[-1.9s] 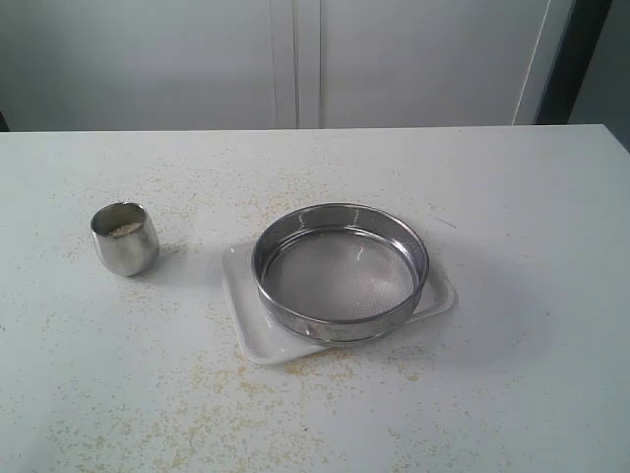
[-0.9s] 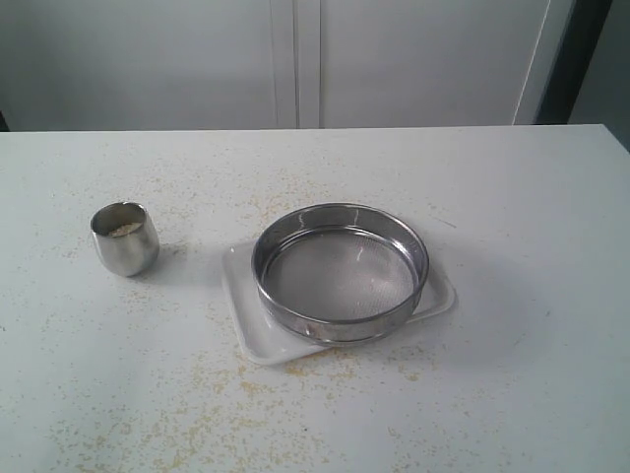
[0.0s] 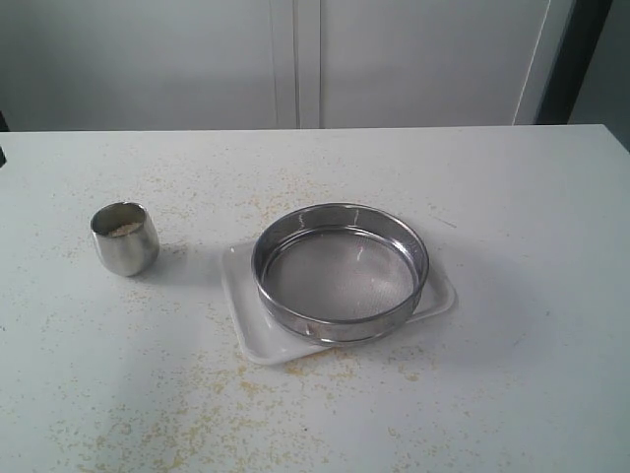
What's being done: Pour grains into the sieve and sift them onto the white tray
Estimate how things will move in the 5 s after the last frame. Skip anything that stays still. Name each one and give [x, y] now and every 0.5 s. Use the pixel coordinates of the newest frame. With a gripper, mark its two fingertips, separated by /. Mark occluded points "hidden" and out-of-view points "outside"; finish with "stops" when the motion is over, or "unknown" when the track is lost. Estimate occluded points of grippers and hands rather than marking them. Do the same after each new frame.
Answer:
small steel cup: [125, 239] [125, 239] [125, 239] [125, 239] [125, 239] [125, 239] [127, 240] [130, 235] [137, 195] [187, 192] [236, 179]
robot's left gripper: outside [6, 122]/[94, 129] [48, 153]/[129, 164] [78, 181]/[152, 192] [96, 202]/[164, 212] [103, 222]/[169, 230] [111, 222]/[165, 232] [116, 220]/[169, 232] [113, 168]/[169, 188] [179, 176]/[235, 209] [227, 147]/[288, 188]

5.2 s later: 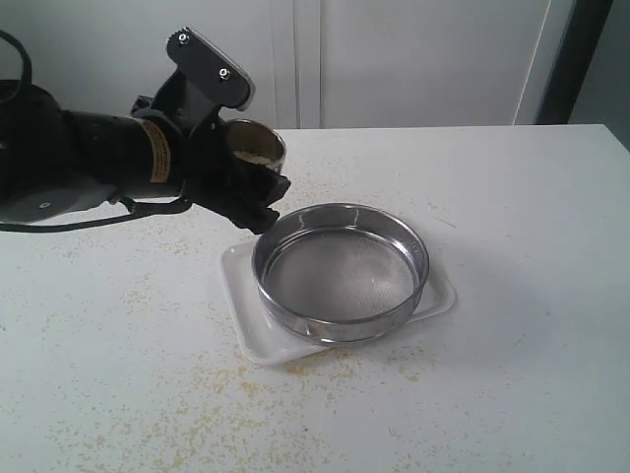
small steel cup: [247, 164] [278, 192] [299, 211] stops
robot's left gripper: [233, 139]/[294, 179] [265, 166]/[321, 214] [295, 179]/[340, 238] [300, 179]/[327, 246] [308, 185]/[322, 254] [313, 184]/[317, 253] [314, 182]/[314, 251] [318, 183]/[311, 250] [320, 186]/[310, 253] [321, 179]/[308, 246] [322, 177]/[307, 243]

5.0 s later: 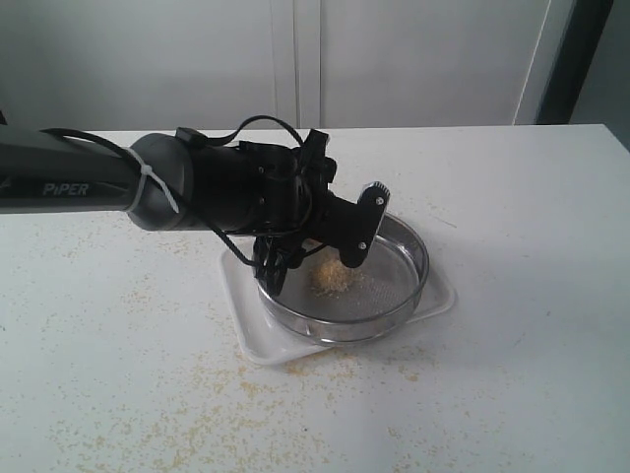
robot's left gripper: [322, 177]/[307, 243] [322, 175]/[306, 240] [323, 173]/[306, 239] [324, 170]/[305, 235] [324, 169]/[304, 233] [322, 166]/[300, 230] [321, 165]/[299, 228] [329, 165]/[304, 228] [325, 163]/[298, 225] [330, 162]/[299, 223] [331, 161]/[298, 221]

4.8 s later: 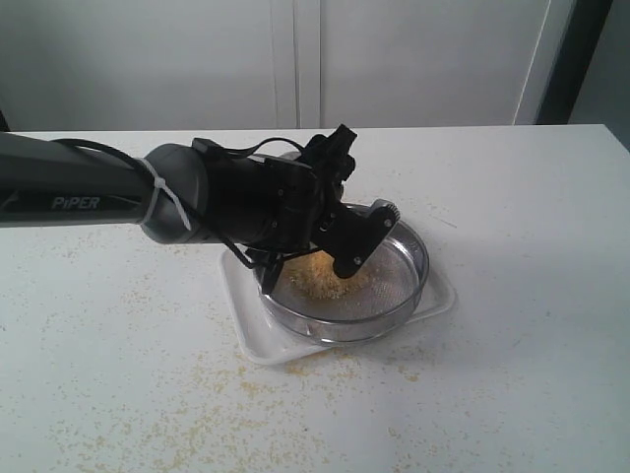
small steel cup: [304, 199] [299, 194] [305, 191] [305, 183] [306, 178] [306, 175] [305, 171] [305, 162] [304, 152] [293, 141] [237, 129]
robot's left gripper: [335, 162]/[302, 222] [329, 157]/[294, 216] [335, 156]/[298, 214] [339, 151]/[297, 208] [344, 146]/[299, 201] [351, 142]/[307, 198] [343, 137]/[299, 193] [353, 139]/[300, 186] [366, 138]/[315, 189] [326, 77]/[320, 156] [234, 76]/[275, 150]

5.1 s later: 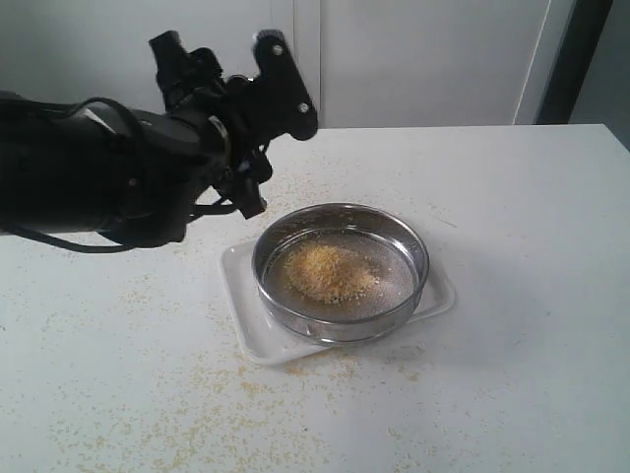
small steel cup: [225, 126] [154, 132] [114, 135] [120, 135] [107, 144] [89, 155] [92, 181] [94, 207] [117, 252] stops
robot's left gripper: [212, 80]/[262, 149] [110, 103]/[184, 148] [90, 115]/[165, 152] [90, 111]/[165, 148] [88, 128]/[152, 175] [65, 132]/[137, 152] [55, 162]/[126, 169] [73, 190]/[139, 196] [99, 238]/[158, 242] [104, 235]/[163, 240] [106, 232]/[165, 239]

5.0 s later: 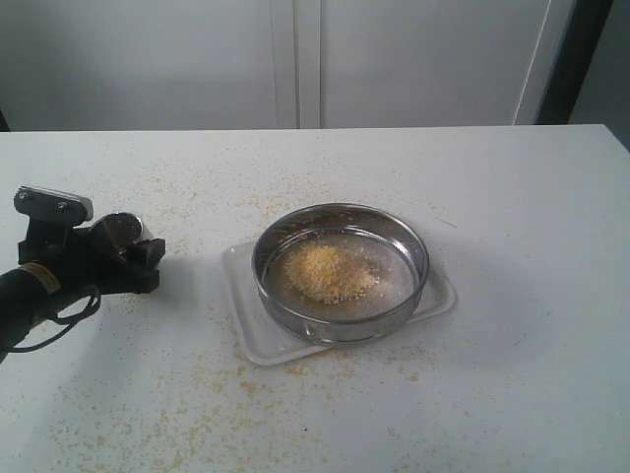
small steel cup: [121, 249] [124, 257] [104, 261] [94, 262] stops
robot's left gripper: [106, 232]/[165, 239] [121, 231]/[178, 244] [90, 235]/[152, 244] [72, 245]/[136, 247] [60, 242]/[141, 238] [29, 205]/[118, 202] [29, 181]/[35, 181] outside outside outside outside

